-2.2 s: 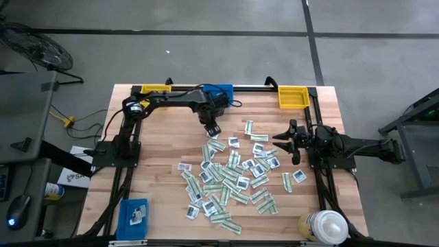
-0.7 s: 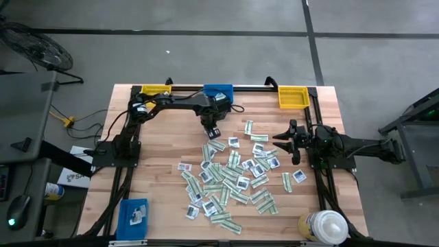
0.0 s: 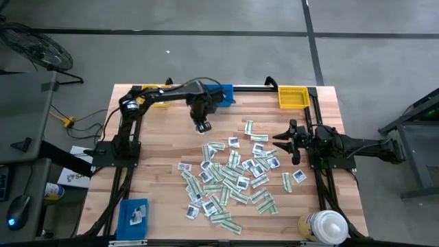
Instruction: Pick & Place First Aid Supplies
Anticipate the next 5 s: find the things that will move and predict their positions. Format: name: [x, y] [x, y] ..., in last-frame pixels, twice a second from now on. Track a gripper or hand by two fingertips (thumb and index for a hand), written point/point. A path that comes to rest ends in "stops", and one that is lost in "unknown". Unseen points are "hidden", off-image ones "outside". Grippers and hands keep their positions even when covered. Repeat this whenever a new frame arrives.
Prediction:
square white wipe packet: [202, 129] [183, 112] [162, 95] [158, 94] [159, 95] [160, 97] [160, 98] [160, 98] hidden hidden [160, 98]
human hand: outside [188, 232]/[186, 225] [158, 208]/[155, 198] [156, 198]/[152, 190] [156, 196]/[152, 188] [159, 207]/[156, 196] [165, 221]/[164, 208] [182, 244]/[182, 228] outside outside outside
robot's left gripper: [198, 123]/[198, 123] [179, 103]/[179, 103] [158, 90]/[158, 90] [153, 90]/[153, 90] [154, 91]/[155, 91] [154, 88]/[158, 91] [164, 86]/[168, 90] [183, 97]/[186, 101] [208, 117]/[209, 122] [218, 130]/[220, 135] [225, 135]/[228, 139]

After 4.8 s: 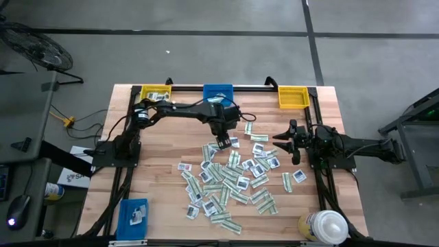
square white wipe packet: [234, 142] [234, 142] [234, 142] [234, 142] [235, 143] [235, 143] [233, 141] [226, 134] [216, 122] [199, 101] [178, 92]
human hand: outside outside outside outside outside outside outside outside [208, 246]/[205, 235] [177, 225]/[177, 212] [152, 206]/[151, 195]
robot's left gripper: [223, 135]/[224, 139] [228, 137]/[231, 141] [228, 135]/[230, 139] [228, 136]/[230, 140] [230, 138]/[232, 141] [229, 140]/[231, 143] [229, 142]/[229, 142] [225, 135]/[225, 135] [213, 116]/[213, 116] [195, 95]/[195, 95] [173, 88]/[173, 88]

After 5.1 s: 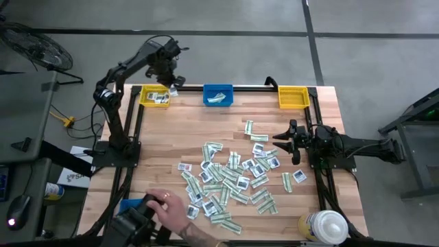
square white wipe packet: [173, 91] [160, 91] [160, 92] [162, 95] [162, 96] hidden [162, 96] stops
human hand: [148, 203]/[147, 192] [146, 198]/[143, 189] [151, 194]/[147, 185] [158, 197]/[155, 187] [162, 202]/[159, 191] outside outside outside outside outside outside
robot's left gripper: [169, 88]/[169, 88] [153, 87]/[153, 87] [158, 88]/[158, 88] [160, 89]/[162, 90] [171, 89]/[173, 91] [195, 118]/[196, 121] [202, 141]/[203, 143] [203, 143]/[205, 146] [205, 148]/[206, 151] [201, 150]/[203, 153] [199, 151]/[200, 154]

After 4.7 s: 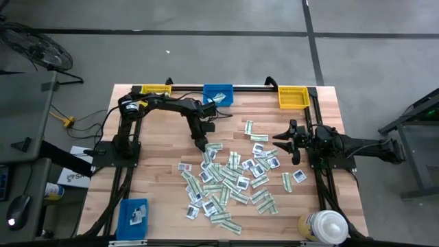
green-striped wrapped bandage: [206, 155] [206, 155] [202, 154] [203, 137] [209, 114] [215, 93] [215, 92] [214, 97] stops
human hand: outside outside outside [176, 246]/[174, 240] [174, 240]/[172, 232] [171, 230]/[169, 219] [174, 225]/[172, 213] [174, 227]/[173, 215] [173, 236]/[172, 227] [175, 246]/[173, 241] outside
robot's left gripper: [200, 151]/[202, 154] [199, 151]/[200, 154] [199, 152]/[199, 152] [196, 135]/[196, 135] [206, 105]/[206, 105] [210, 91]/[210, 91] [211, 92]/[211, 92] [210, 94]/[213, 93] [201, 100]/[205, 101] [196, 128]/[199, 129] [198, 142]/[201, 142]

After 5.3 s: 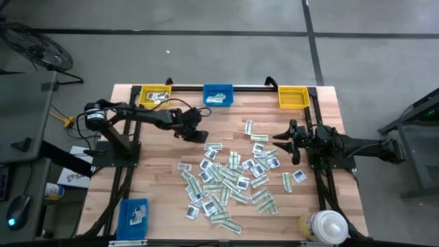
green-striped wrapped bandage: [214, 146] [214, 146] [214, 146] [215, 147] [215, 147] [215, 140] [213, 121] [213, 104] [216, 95] stops
human hand: outside outside outside outside outside outside outside [172, 245]/[170, 239] [182, 239]/[183, 227] [193, 229]/[193, 218] [192, 231]/[193, 220]
robot's left gripper: [199, 142]/[203, 143] [203, 147]/[206, 147] [204, 147]/[208, 148] [206, 148]/[210, 149] [206, 147]/[206, 147] [207, 139]/[207, 139] [205, 122]/[205, 122] [202, 102]/[202, 102] [209, 93]/[209, 93] [209, 95]/[209, 95] [207, 97]/[212, 99]

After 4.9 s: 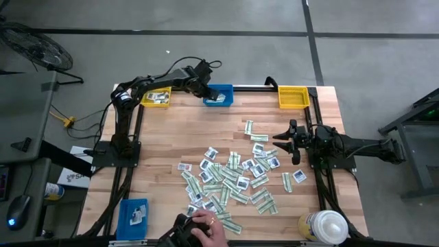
robot's left gripper: [207, 96]/[211, 97] [209, 115]/[212, 118] [214, 138]/[211, 142] [215, 150]/[211, 155] [212, 141]/[211, 147] [211, 143]/[210, 149] [211, 144]/[209, 150] [208, 148]/[207, 151] [207, 151]/[207, 151] [208, 147]/[208, 147] [211, 146]/[211, 146]

